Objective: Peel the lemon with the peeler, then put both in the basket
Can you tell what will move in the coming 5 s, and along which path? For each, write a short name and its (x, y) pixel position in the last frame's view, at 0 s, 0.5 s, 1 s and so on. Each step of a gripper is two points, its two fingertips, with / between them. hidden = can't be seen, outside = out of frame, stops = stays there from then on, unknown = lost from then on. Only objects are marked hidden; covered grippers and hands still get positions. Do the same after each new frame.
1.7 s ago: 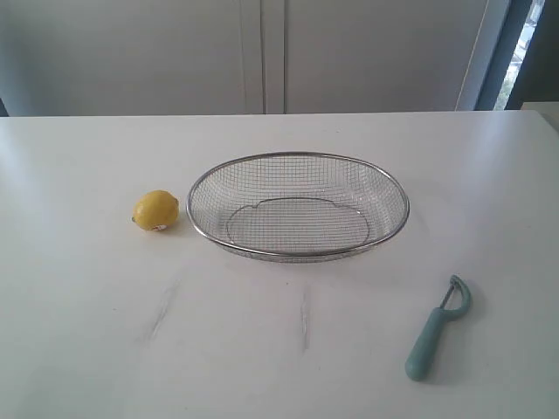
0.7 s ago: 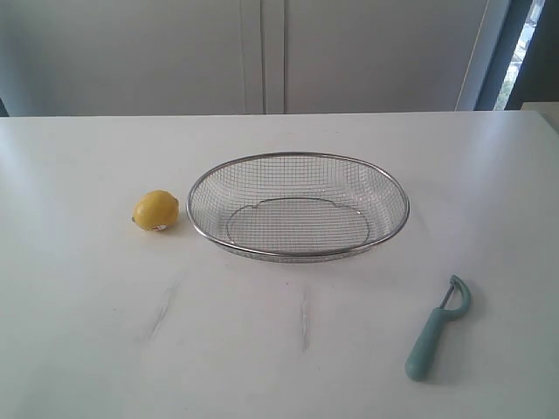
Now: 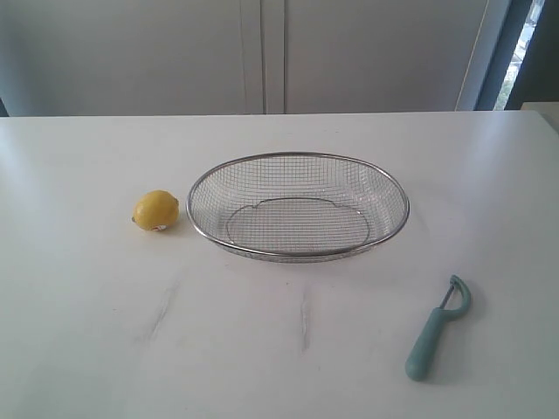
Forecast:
robot's right gripper: outside outside outside outside outside outside (469, 270)/(469, 270) (426, 302)/(427, 302) (435, 287)/(435, 287) (430, 296)/(446, 302) (409, 314)/(459, 336)

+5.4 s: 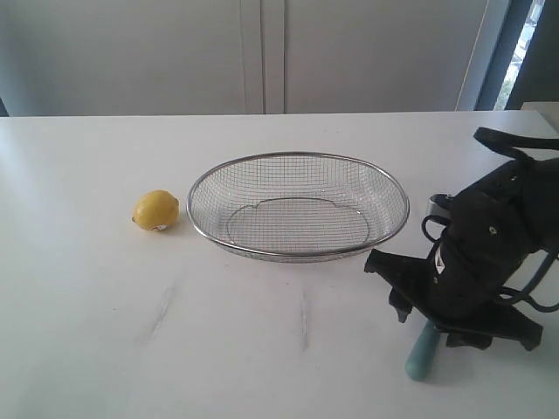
teal peeler: (439, 327) (439, 327) (439, 327) (439, 327) (439, 327) (440, 328) (447, 314) (469, 239) (454, 214) stops
robot's right gripper: (402, 317)/(450, 342) (400, 319)/(447, 343) (400, 317)/(447, 341) (400, 325)/(447, 350) (400, 325)/(446, 349) (403, 335)/(449, 358) (427, 350)/(452, 362) (464, 247)/(491, 242) (458, 248)/(481, 233) stops

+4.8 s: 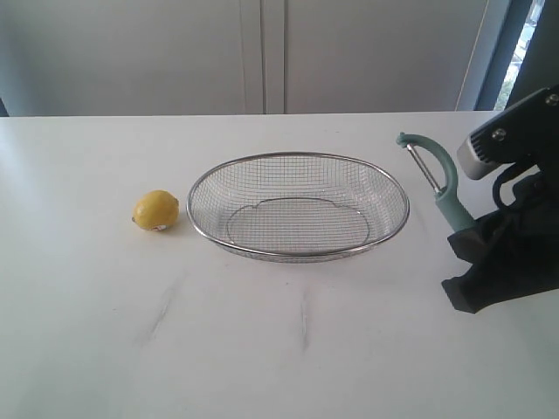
teal peeler: (453, 214) (452, 214) (452, 215) (451, 215) (446, 220) stops
robot's left gripper: outside outside outside outside outside outside (59, 170)/(63, 171) (120, 182)/(122, 183) (130, 169)/(166, 208) (141, 188)/(168, 228) (149, 203)/(172, 237)
robot's right gripper: (456, 248)/(480, 233) (456, 247)/(479, 233) (453, 248)/(477, 234) (453, 248)/(476, 235) (443, 251)/(468, 240) (436, 253)/(461, 243) stops

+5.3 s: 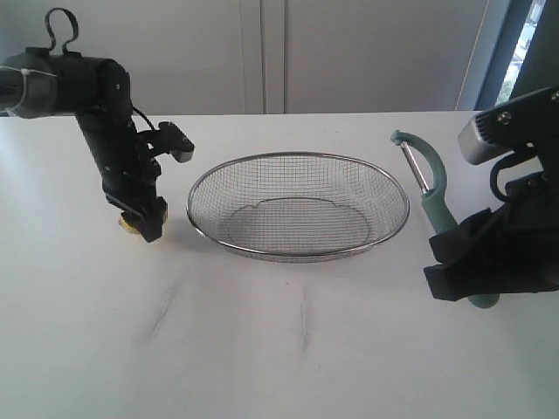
yellow lemon: (143, 216) (165, 120) (123, 145) (133, 194) (158, 195) (171, 154) (192, 156) (193, 148) (183, 182) (183, 170) (183, 162)
teal peeler: (444, 220) (444, 219) (446, 218) (439, 207) (415, 204) (381, 209) (328, 237) (323, 243) (331, 201) (330, 201) (296, 241)
robot's left gripper: (138, 215)/(160, 240) (177, 132)/(188, 146) (152, 124)/(149, 157) (159, 206)/(153, 262) (188, 175)/(197, 238) (195, 146)/(214, 181) (221, 153)/(231, 185) (223, 144)/(231, 177) (215, 172)/(215, 231) (215, 158)/(218, 214) (215, 139)/(222, 191)
robot's right gripper: (435, 251)/(459, 241) (435, 250)/(459, 240) (439, 249)/(463, 238) (440, 248)/(464, 238) (397, 197)/(421, 189) (369, 235)/(391, 231) (322, 263)/(343, 256) (313, 268)/(336, 262) (321, 232)/(344, 225) (318, 230)/(342, 226) (274, 279)/(298, 280)

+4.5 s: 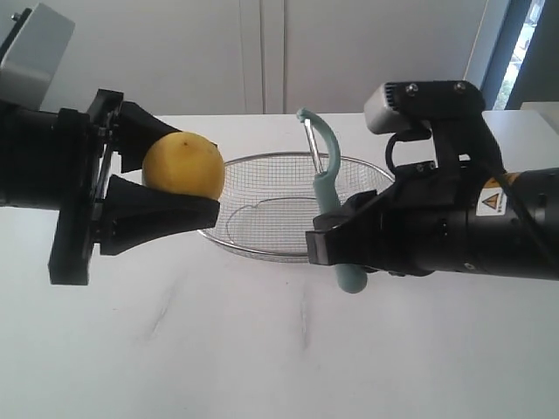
yellow lemon: (183, 170) (183, 162) (183, 158) (186, 165) (190, 172) (192, 176) stops
teal peeler: (330, 201) (296, 241) (269, 265) (252, 266) (242, 266) (247, 248) (271, 220) (309, 216) (290, 253) (259, 275) (252, 259)
robot's left gripper: (215, 158)/(218, 214) (215, 139)/(222, 191) (213, 147)/(220, 200) (213, 147)/(220, 200) (220, 168)/(226, 216) (220, 168)/(225, 217) (219, 169)/(225, 217) (221, 170)/(225, 220) (224, 173)/(225, 224) (221, 169)/(226, 218) (220, 170)/(225, 219)
robot's right gripper: (318, 230)/(342, 226) (274, 279)/(298, 280) (247, 282)/(271, 288) (230, 282)/(254, 290) (218, 284)/(243, 292) (224, 269)/(248, 276) (240, 219)/(265, 225) (310, 239)/(335, 231) (276, 279)/(300, 275) (244, 295)/(268, 299) (223, 291)/(248, 296)

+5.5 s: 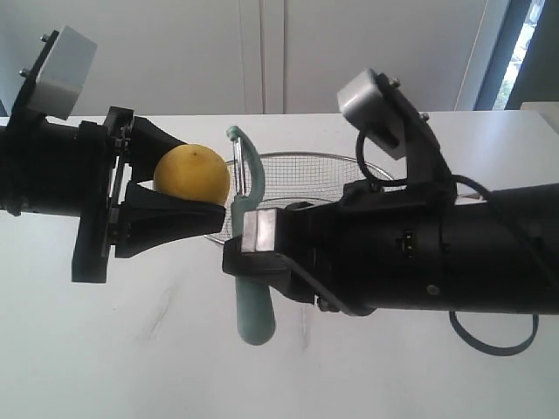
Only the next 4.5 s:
yellow lemon: (191, 179) (191, 179) (191, 179) (191, 179) (191, 179) (191, 178) (191, 179) (188, 182) (188, 185) (184, 169)
teal peeler: (250, 236) (311, 187) (405, 219) (318, 270) (265, 278) (248, 263) (249, 247) (255, 210) (335, 150) (455, 159)
robot's right gripper: (228, 256)/(253, 262) (282, 225)/(307, 219) (405, 253)/(432, 247) (307, 295)/(332, 290) (236, 296)/(260, 293) (232, 294)/(257, 290) (233, 272)/(258, 270) (237, 246)/(262, 244) (314, 196)/(339, 183) (436, 219)/(461, 208)

